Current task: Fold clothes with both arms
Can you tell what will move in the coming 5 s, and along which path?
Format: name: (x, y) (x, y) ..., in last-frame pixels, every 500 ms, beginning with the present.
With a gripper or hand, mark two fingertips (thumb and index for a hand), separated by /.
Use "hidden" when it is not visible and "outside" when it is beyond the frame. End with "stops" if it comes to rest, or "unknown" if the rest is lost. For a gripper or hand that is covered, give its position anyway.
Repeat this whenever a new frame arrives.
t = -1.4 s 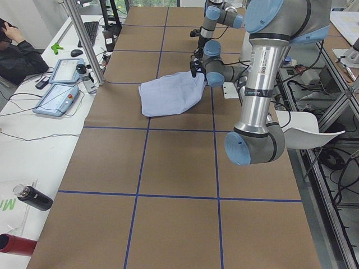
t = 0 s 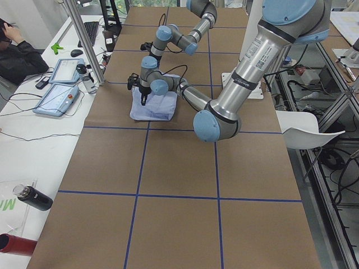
person's hand: (2, 30)/(4, 23) (2, 31)/(3, 23) (1, 32)/(2, 23) (1, 34)/(2, 25) (1, 35)/(2, 28) (2, 36)/(2, 31) stops
robot's left gripper: (144, 104)/(144, 104) (139, 110)/(139, 110) (134, 111)/(135, 107) (135, 113)/(141, 102) (141, 117)/(150, 106) (144, 147)/(155, 134) (152, 171)/(161, 155) (158, 187)/(165, 169) (164, 192)/(170, 173) (169, 191)/(174, 172) (175, 197)/(180, 177)
robot's right gripper: (148, 76)/(148, 76) (142, 81)/(142, 80) (136, 81)/(142, 77) (139, 68)/(145, 61) (153, 42)/(155, 34) (169, 16)/(167, 10) (182, 5)/(180, 0) (187, 6)/(185, 1) (188, 7)/(187, 2) stops

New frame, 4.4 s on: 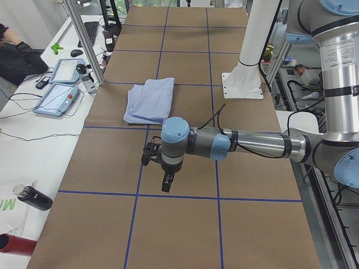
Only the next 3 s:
robot's left gripper: (168, 190)/(173, 171) (173, 195)/(178, 176) (181, 195)/(184, 175) (181, 193)/(185, 173) stops

